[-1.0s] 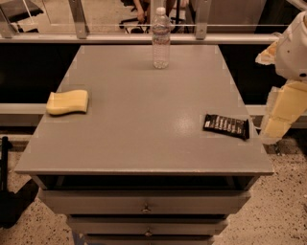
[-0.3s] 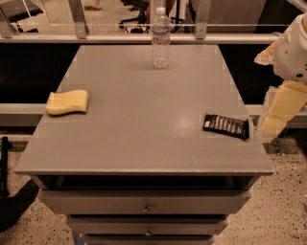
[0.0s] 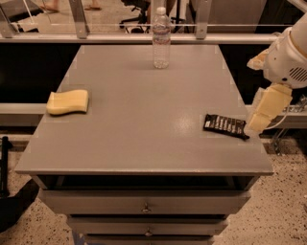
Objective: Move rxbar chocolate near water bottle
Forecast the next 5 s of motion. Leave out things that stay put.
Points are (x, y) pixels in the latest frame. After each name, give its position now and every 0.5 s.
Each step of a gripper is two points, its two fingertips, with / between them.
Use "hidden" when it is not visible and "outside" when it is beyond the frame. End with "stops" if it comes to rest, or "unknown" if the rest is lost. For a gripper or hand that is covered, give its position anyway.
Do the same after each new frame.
black rxbar chocolate bar: (226, 126) (226, 126) (226, 126) (228, 122) (229, 118) (228, 110) (222, 97) (217, 83) (206, 67) (193, 62) (184, 61)
robot gripper: (249, 133)/(248, 65) (239, 134)/(245, 77) (234, 137)/(243, 87) (233, 131)/(241, 94) (233, 125)/(238, 102) (231, 117)/(235, 103) (226, 102)/(230, 90) (220, 88)/(225, 77) (210, 72)/(214, 62) (197, 67)/(201, 58) (188, 66)/(192, 57)

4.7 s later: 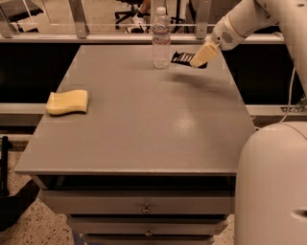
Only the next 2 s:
black rxbar chocolate bar: (189, 60) (182, 62) (181, 67) (182, 71) (182, 71)
robot gripper: (193, 65)/(197, 56) (185, 67)/(190, 57) (181, 69)/(192, 51) (182, 72)/(198, 43) (187, 73)/(205, 40)

